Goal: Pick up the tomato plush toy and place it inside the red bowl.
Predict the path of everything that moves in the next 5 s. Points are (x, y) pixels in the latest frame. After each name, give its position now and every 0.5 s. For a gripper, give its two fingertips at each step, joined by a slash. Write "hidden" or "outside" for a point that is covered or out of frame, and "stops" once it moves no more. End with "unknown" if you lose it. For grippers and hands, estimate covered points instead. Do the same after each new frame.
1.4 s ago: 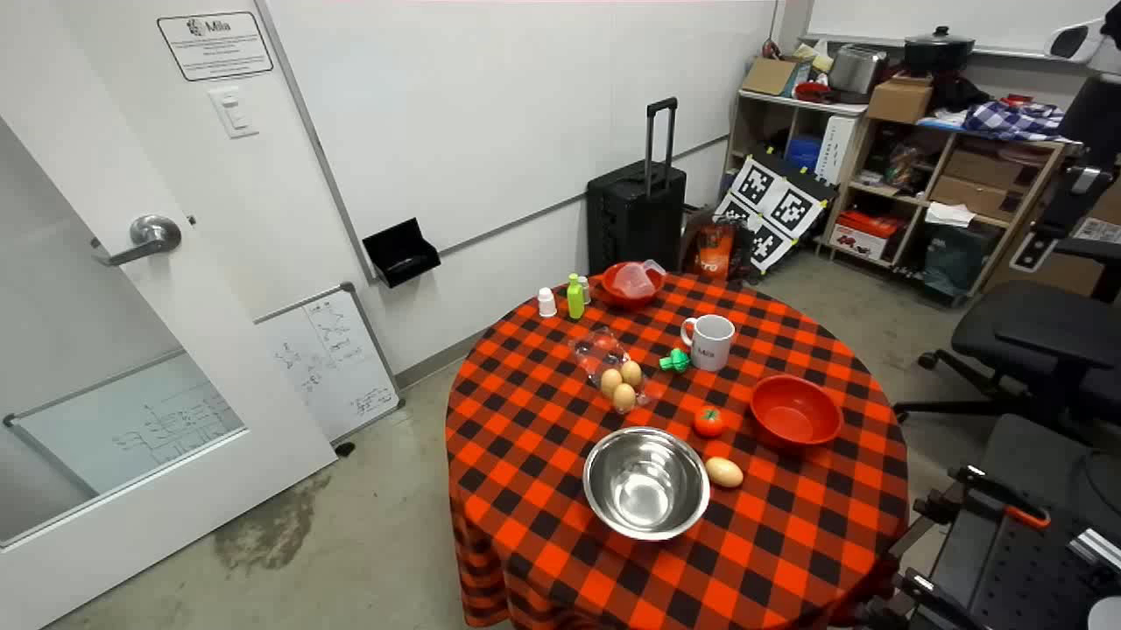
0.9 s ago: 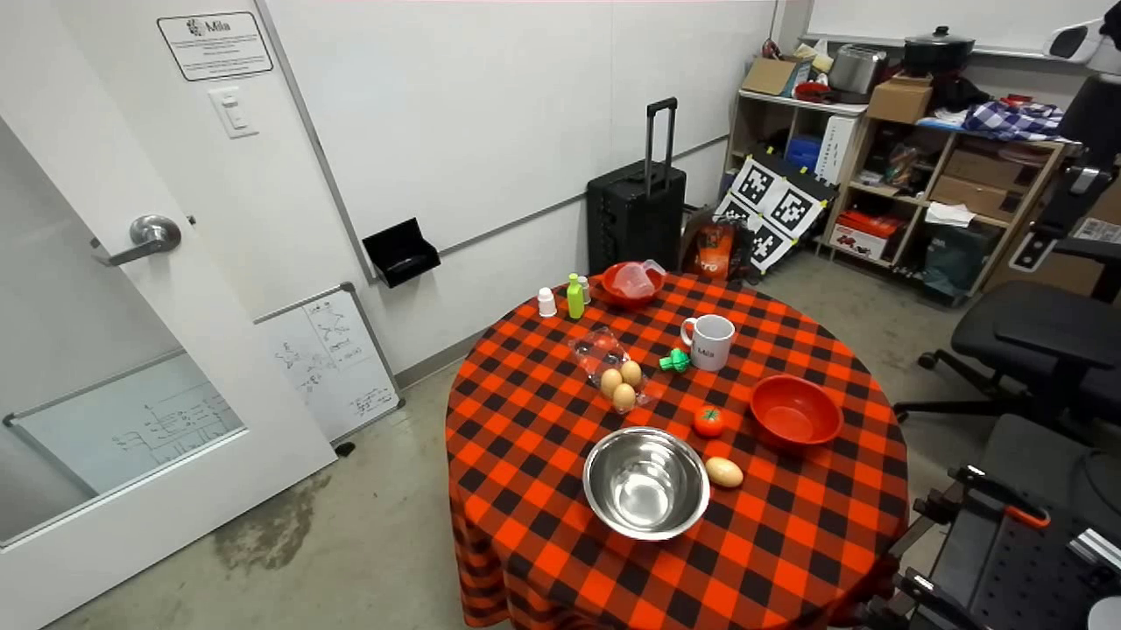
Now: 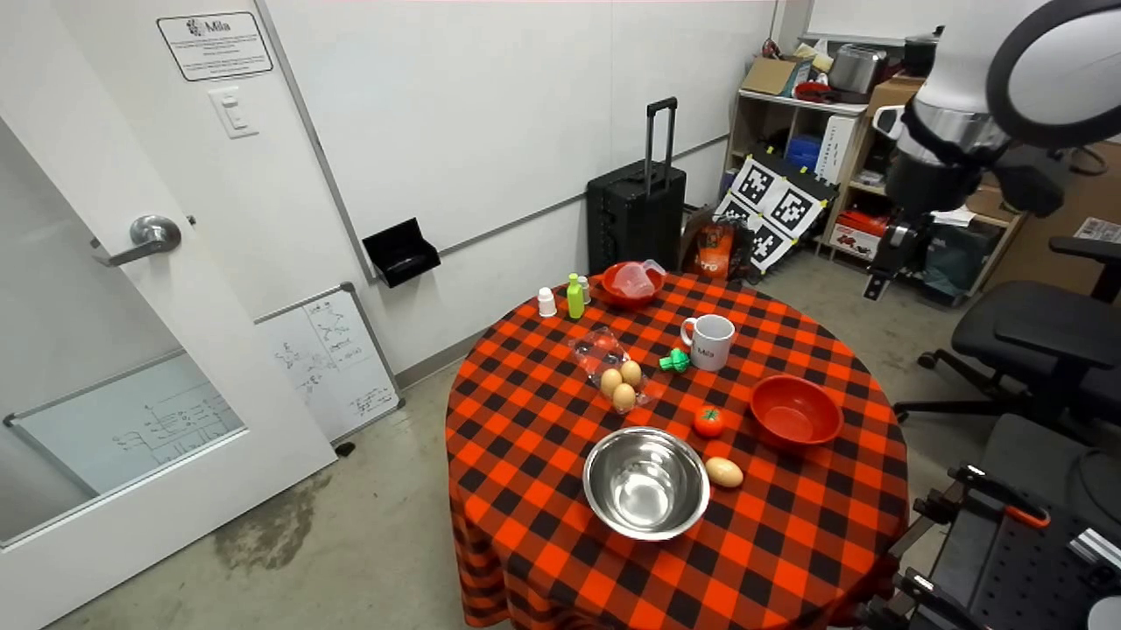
tomato plush toy: (709, 422) (709, 422) (709, 422) (709, 422) (709, 422) (709, 422) (709, 422) (710, 421) (711, 419) (733, 398) (767, 382)
gripper: (889, 266)/(870, 296) (826, 314)/(809, 342) (780, 367)/(769, 398) (747, 387)/(737, 417) (731, 392)/(724, 421) (716, 396)/(710, 425) (711, 399)/(707, 429) (713, 409)/(709, 437) (714, 415)/(711, 435) (736, 394)/(728, 413) (774, 374)/(761, 393)

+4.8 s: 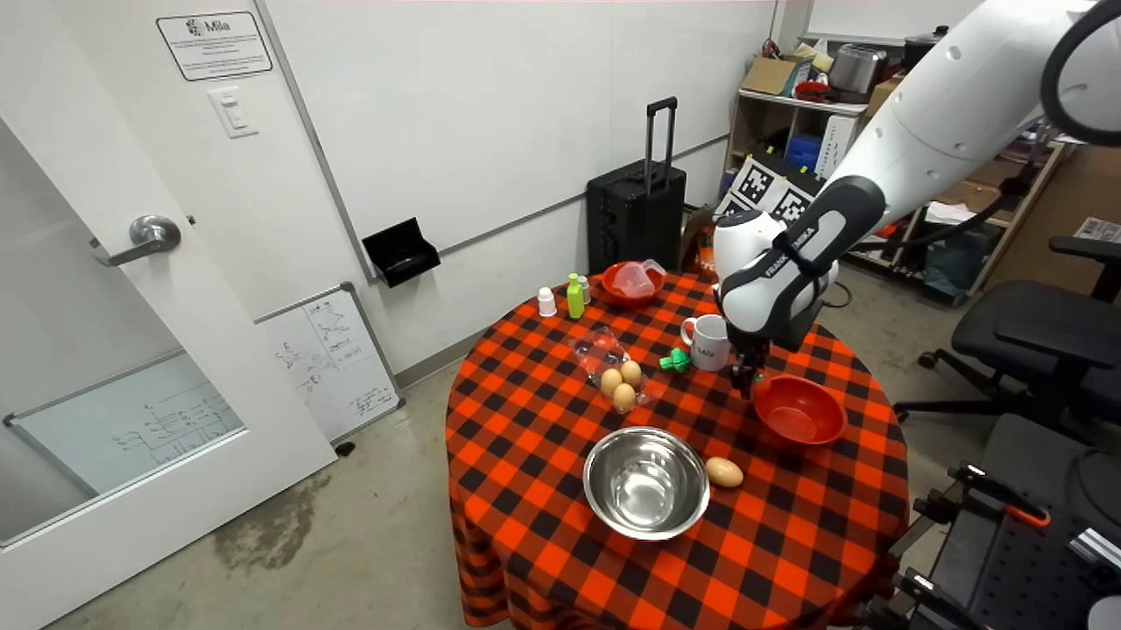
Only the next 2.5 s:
tomato plush toy: (751, 382) (789, 383) (803, 404) (808, 420) (799, 425) (797, 425)
gripper: (760, 379)/(748, 398) (797, 380)/(782, 398) (821, 410)/(803, 426) (817, 424)/(798, 439) (807, 421)/(784, 438) (809, 411)/(779, 432)

